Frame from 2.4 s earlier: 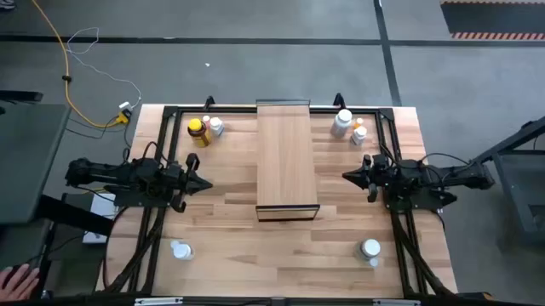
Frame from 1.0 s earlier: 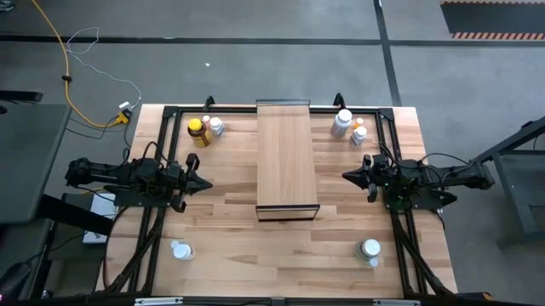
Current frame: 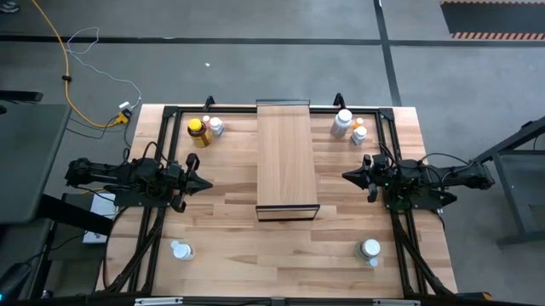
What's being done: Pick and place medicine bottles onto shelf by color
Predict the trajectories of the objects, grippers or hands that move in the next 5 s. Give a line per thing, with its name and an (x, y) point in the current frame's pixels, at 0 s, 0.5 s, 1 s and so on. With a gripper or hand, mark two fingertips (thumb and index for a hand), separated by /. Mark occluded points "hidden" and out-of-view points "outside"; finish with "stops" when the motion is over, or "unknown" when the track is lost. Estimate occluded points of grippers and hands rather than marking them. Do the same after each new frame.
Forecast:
robot's right gripper: (342, 175)/(342, 175) (342, 175)/(342, 175) (342, 175)/(342, 175) (342, 175)/(342, 175) (342, 173)/(342, 173) (364, 136)/(364, 136) (347, 123)/(358, 122) (336, 113)/(356, 109) (335, 116)/(355, 114) (335, 118)/(353, 118) (337, 118)/(350, 118)

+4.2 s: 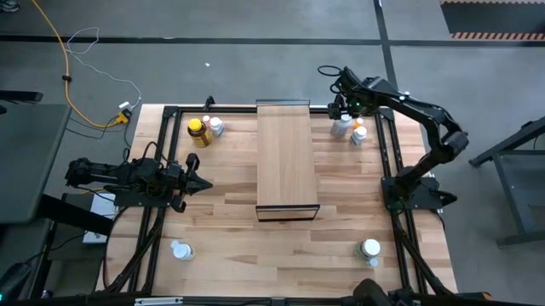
large white bottle: (341, 123) (341, 123) (341, 123) (329, 120) (313, 116) (302, 113) stops
robot's left gripper: (212, 187)/(212, 187) (212, 187)/(212, 187) (212, 187)/(212, 187) (212, 187)/(212, 187) (212, 187)/(212, 187) (212, 187)/(212, 187) (212, 187)/(212, 187) (212, 187)/(212, 187) (212, 187)/(212, 187) (213, 182)/(213, 182) (204, 164)/(204, 164)
robot's right gripper: (337, 117)/(356, 116) (335, 117)/(352, 118) (338, 118)/(349, 118) (337, 98)/(348, 97) (313, 104)/(323, 97) (298, 111)/(308, 105) (294, 109)/(306, 102) (294, 101)/(306, 92) (312, 91)/(323, 80) (331, 135)/(337, 125) (334, 144)/(337, 135)

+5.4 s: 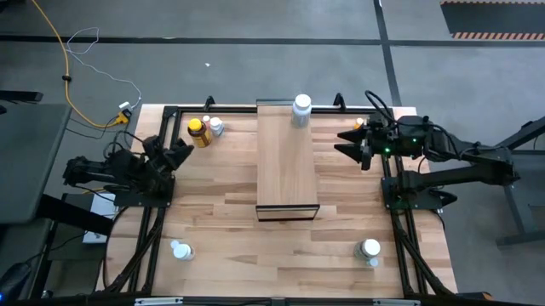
amber bottle with yellow cap: (199, 133) (199, 133) (199, 133) (199, 133) (199, 133) (199, 133) (199, 133) (198, 132) (196, 132) (200, 129) (235, 119)
robot's left gripper: (194, 147)/(194, 148) (190, 120)/(197, 127) (187, 123)/(200, 129) (183, 120)/(197, 125) (185, 122)/(199, 123) (187, 122)/(201, 121) (186, 120)/(199, 117) (187, 126)/(200, 123) (189, 127)/(199, 125) (184, 118)/(195, 117) (219, 108)/(230, 112)

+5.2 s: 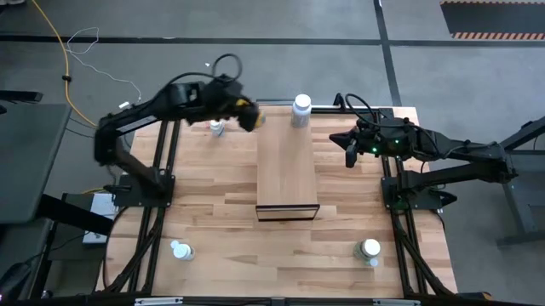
amber bottle with yellow cap: (250, 116) (261, 117) (272, 119) stops
robot's left gripper: (241, 100)/(252, 107) (268, 102)/(277, 111) (269, 104)/(277, 113) (268, 102)/(278, 113) (262, 96)/(273, 109) (240, 108)/(249, 125) (227, 134)/(231, 150) (221, 128)/(225, 144) stops
robot's right gripper: (329, 137)/(329, 136) (329, 137)/(329, 136) (329, 137)/(329, 136) (329, 137)/(329, 136) (329, 137)/(329, 136) (328, 135)/(329, 135) (328, 136)/(329, 135) (329, 132)/(331, 131) (348, 128)/(365, 125) (353, 131)/(370, 127) (351, 132)/(367, 131)

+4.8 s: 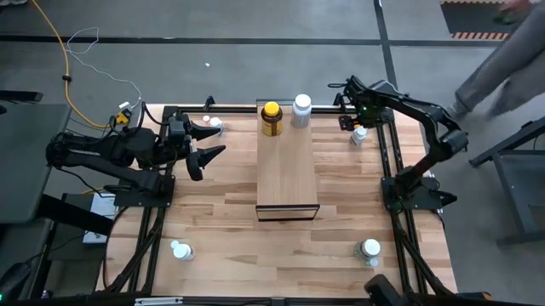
small white square bottle: (359, 136) (359, 136) (359, 136) (359, 136) (345, 129) (320, 127) (305, 131) (303, 134) stops
hand on the right: (504, 19)/(496, 15) (455, 84)/(446, 80) (455, 177)/(446, 173) (489, 275)/(480, 274) outside outside outside outside outside outside outside
robot's right gripper: (351, 131)/(367, 129) (351, 133)/(367, 132) (354, 132)/(364, 132) (355, 133)/(363, 132) (349, 119)/(357, 119) (321, 126)/(328, 122) (306, 134)/(312, 127) (307, 133)/(313, 125) (305, 136)/(311, 129) (302, 137)/(307, 129) (299, 137)/(306, 126)

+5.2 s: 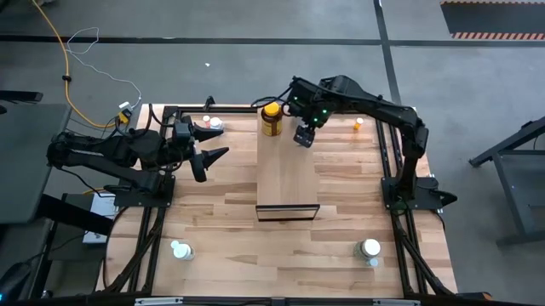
robot's left gripper: (224, 132)/(229, 148) (224, 135)/(229, 150) (224, 135)/(229, 150) (220, 130)/(228, 140) (209, 123)/(224, 131) (208, 116)/(223, 121) (210, 120)/(225, 124) (211, 121)/(226, 126) (212, 125)/(223, 128) (214, 124)/(224, 126) (219, 123)/(227, 125)
robot's right gripper: (301, 136)/(307, 124) (323, 140)/(330, 128) (326, 150)/(328, 138) (325, 151)/(327, 139) (325, 151)/(327, 140) (325, 148)/(328, 137) (322, 150)/(325, 139) stops

